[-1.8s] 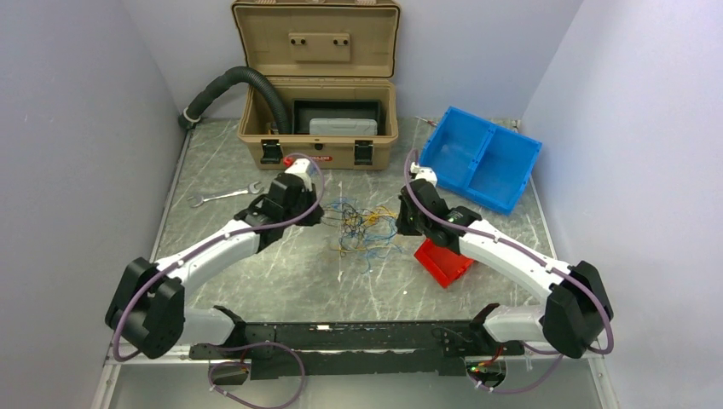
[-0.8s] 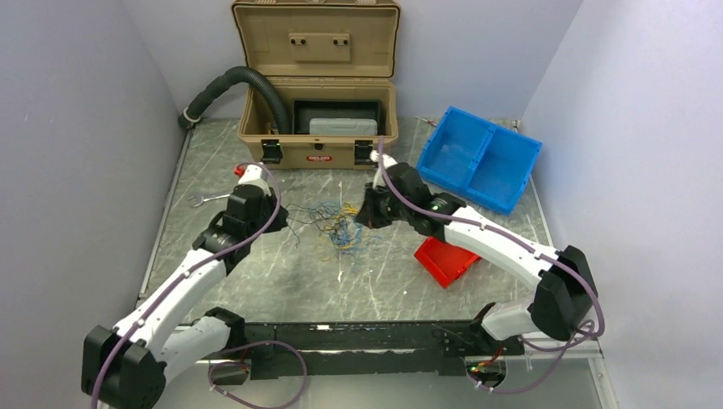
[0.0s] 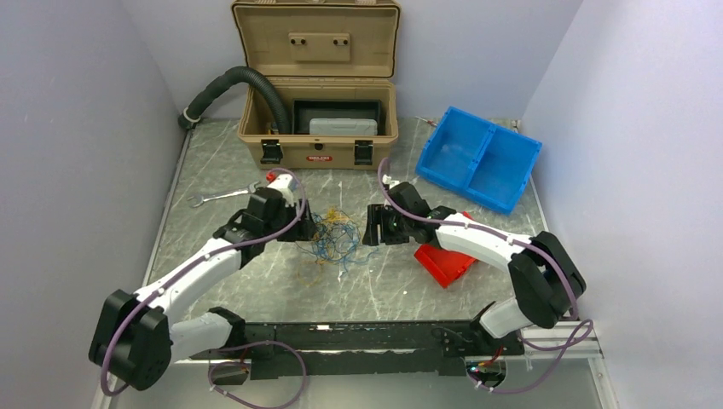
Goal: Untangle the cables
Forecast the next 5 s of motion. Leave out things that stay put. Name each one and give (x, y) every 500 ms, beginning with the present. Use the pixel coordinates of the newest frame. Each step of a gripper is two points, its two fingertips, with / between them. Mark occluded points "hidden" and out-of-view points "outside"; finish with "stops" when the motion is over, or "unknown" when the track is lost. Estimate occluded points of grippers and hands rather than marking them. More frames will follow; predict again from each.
tangled bundle of coloured cables: (333, 241) (333, 241) (334, 241) (335, 241) (335, 241) (333, 241) (332, 241) (332, 241) (332, 241) (332, 241) (318, 236)
thin blue cable: (336, 243) (336, 243) (336, 243) (337, 243) (338, 243) (336, 243) (336, 243) (336, 243) (336, 243) (336, 243) (322, 238)
robot's left gripper: (294, 227)/(317, 228) (310, 224)/(334, 228) (320, 223)/(338, 228) (323, 227)/(334, 230) (320, 223)/(331, 227) (320, 207)/(342, 214) (334, 213)/(358, 214) (323, 218)/(352, 211) (331, 222)/(358, 206) (339, 232)/(363, 214) (342, 220)/(343, 220)
robot's right gripper: (363, 241)/(382, 240) (363, 243)/(381, 239) (368, 247)/(386, 243) (376, 250)/(382, 249) stops

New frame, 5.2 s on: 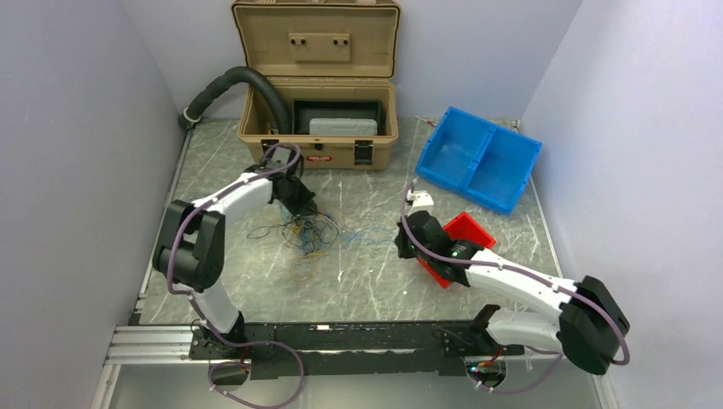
tangled bundle of coloured cables: (304, 232) (281, 235) (274, 242) (280, 245) (293, 242) stops
thin blue cable: (337, 237) (376, 220) (418, 172) (466, 124) (502, 107) (515, 116) (500, 153) (478, 196) (460, 235) (463, 240) (465, 246)
thin blue cable: (308, 234) (295, 235) (296, 237) (306, 243) (313, 253) stops
robot's left gripper: (318, 213)/(318, 213) (273, 218)/(273, 218) (260, 235)/(260, 235) (280, 228)/(280, 228) (298, 219)/(298, 219) (300, 220)/(300, 220) stops
robot's right gripper: (397, 239)/(397, 239) (438, 213)/(438, 213) (463, 151)/(463, 151) (483, 106)/(484, 106) (525, 96)/(525, 96) (535, 117)/(535, 117) (505, 161)/(506, 161) (498, 208)/(498, 208) (506, 228)/(506, 228) (489, 232)/(489, 232) (507, 226)/(507, 226)

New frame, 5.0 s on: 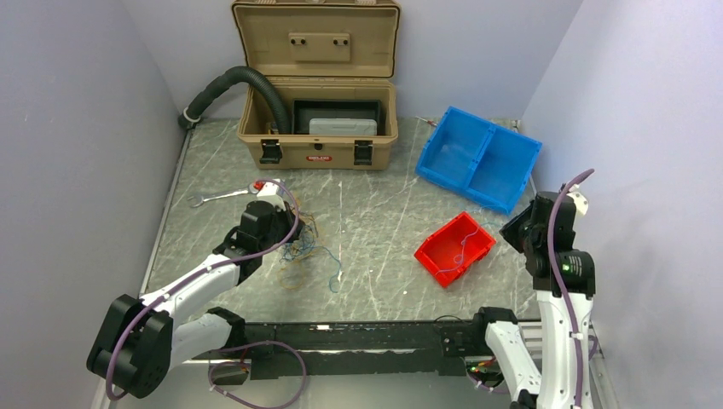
thin blue cable: (465, 246) (472, 244) (486, 233) (484, 229) (472, 236) (466, 233) (468, 234) (466, 242) (455, 242) (451, 244) (454, 250)
robot's right gripper: (508, 226)/(509, 226) (519, 233)/(520, 233) (538, 206)/(538, 207) (514, 233)/(514, 233) (492, 242)/(492, 242) (478, 244)/(478, 244) (493, 237)/(494, 237) (494, 253)/(495, 253) (471, 240)/(471, 240) (459, 235)/(476, 243) (464, 212)/(495, 227)

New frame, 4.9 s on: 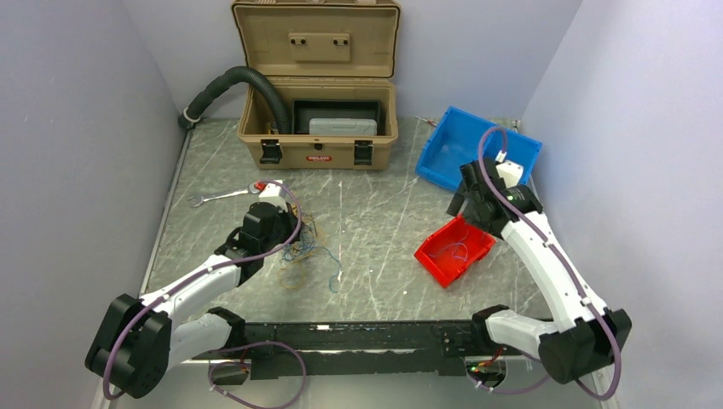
robot's left gripper: (303, 223)/(303, 223) (314, 225)/(314, 225) (316, 225)/(316, 225) (316, 225)/(316, 225) (316, 225)/(316, 225) (316, 226)/(316, 226) (318, 227)/(318, 227) (318, 224)/(318, 224) (317, 223)/(317, 223) (315, 221)/(315, 221) (303, 218)/(303, 218)
robot's right gripper: (460, 213)/(494, 228) (424, 210)/(449, 216) (482, 205)/(505, 220) (487, 213)/(505, 227) (489, 222)/(490, 222) (476, 222)/(476, 222) (450, 221)/(471, 230) (370, 231)/(391, 227) (338, 257)/(355, 248) (329, 259)/(345, 248) (339, 249)/(340, 249)

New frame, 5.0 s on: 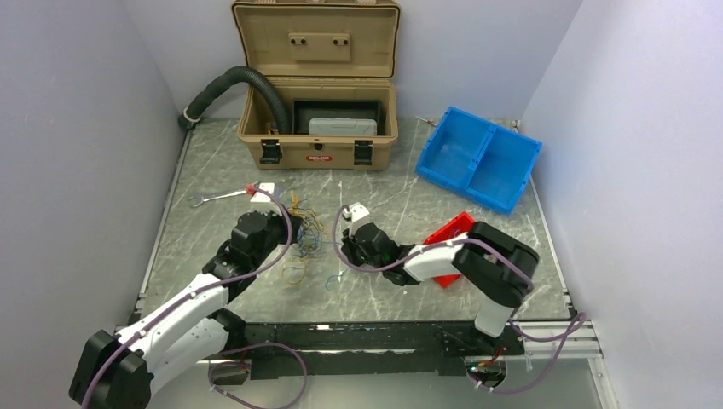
thin blue cable: (321, 249) (350, 223) (380, 202) (413, 188) (446, 175) (475, 172) (481, 208) (466, 231) (461, 240) (455, 245) (452, 248)
robot's left gripper: (301, 217)/(301, 217) (277, 225)/(277, 225) (265, 229)/(265, 229) (245, 241)/(245, 241) (272, 229)/(272, 229) (294, 221)/(294, 221) (301, 221)/(301, 221) stops
robot's right gripper: (342, 248)/(342, 248) (401, 209)/(401, 209) (493, 162)/(493, 162) (560, 146)/(560, 147) (527, 136)/(528, 136) (527, 134)/(528, 135) (536, 159)/(536, 159) (516, 189)/(517, 189) (498, 207)/(498, 207) (481, 234)/(482, 234) (476, 239)/(477, 240)

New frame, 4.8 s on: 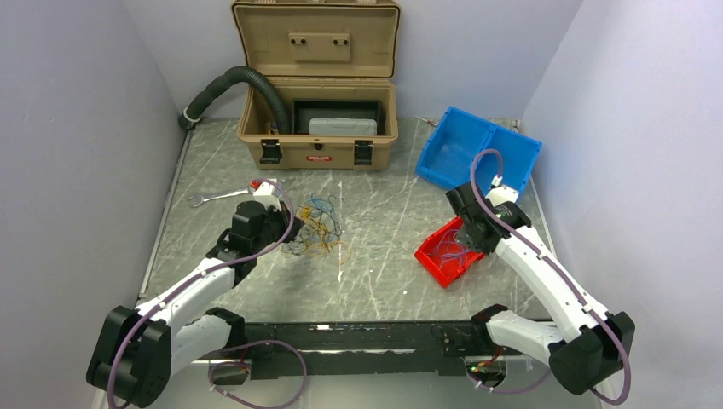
tangled bundle of coloured cables: (314, 228) (317, 228) (322, 228) (327, 228) (349, 222) (351, 233) (345, 245) stops
robot's left gripper: (303, 222)/(303, 222) (303, 222)/(303, 222) (303, 221)/(303, 221) (314, 224)/(314, 224) (350, 222)/(350, 222) (321, 217)/(339, 223) (298, 239)/(324, 241) (308, 233)/(330, 236) (318, 225)/(339, 228) (328, 227)/(335, 228) (331, 228)/(331, 228)
robot's right gripper: (473, 242)/(474, 242) (473, 233)/(474, 233) (467, 230)/(480, 239) (450, 206)/(471, 214) (437, 205)/(458, 209) (416, 216)/(436, 217) (370, 241)/(387, 237) (355, 222)/(375, 216) (363, 224)/(383, 211) (355, 223)/(367, 203) (347, 223)/(352, 211)

